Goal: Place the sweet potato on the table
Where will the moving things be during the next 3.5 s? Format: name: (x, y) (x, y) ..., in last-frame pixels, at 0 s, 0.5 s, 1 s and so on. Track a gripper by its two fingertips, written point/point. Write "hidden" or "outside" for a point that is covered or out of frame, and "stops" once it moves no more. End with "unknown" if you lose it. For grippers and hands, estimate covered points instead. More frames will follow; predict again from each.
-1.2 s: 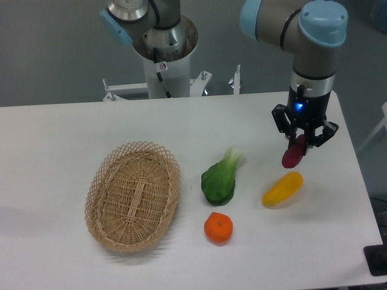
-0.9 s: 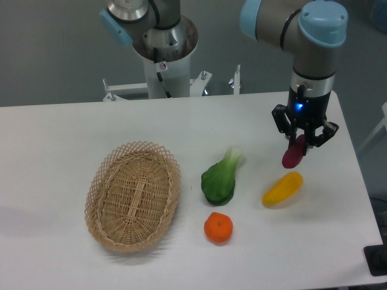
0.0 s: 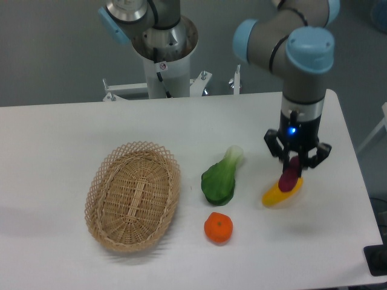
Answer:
purple sweet potato: (290, 174) (281, 214) (273, 231) (268, 233) (265, 233) (260, 228) stops
gripper: (297, 172)/(284, 168) (290, 213)/(277, 210) (280, 231)/(268, 229) (276, 232)/(264, 230) (273, 233)/(261, 231) (267, 229)/(255, 226) (281, 227)/(247, 220) (307, 218)/(268, 213)

